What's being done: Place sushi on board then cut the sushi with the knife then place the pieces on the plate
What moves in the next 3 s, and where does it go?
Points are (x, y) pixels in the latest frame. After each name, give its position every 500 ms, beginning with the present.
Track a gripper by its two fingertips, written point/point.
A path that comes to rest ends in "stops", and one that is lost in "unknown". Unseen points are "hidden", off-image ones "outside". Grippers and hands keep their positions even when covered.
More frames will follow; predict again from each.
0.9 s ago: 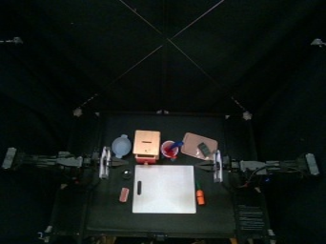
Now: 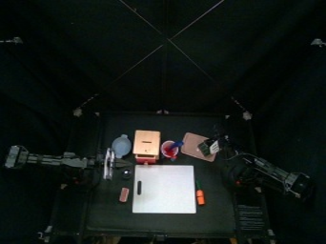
dark green sushi roll: (204, 149) (204, 149) (204, 149) (204, 149) (203, 148) (202, 162) (193, 173)
right gripper: (201, 145)/(202, 148) (202, 145)/(208, 155) (201, 145)/(209, 157) (201, 145)/(207, 155) (200, 144)/(206, 154) (200, 157)/(205, 168) (192, 168)/(195, 179)

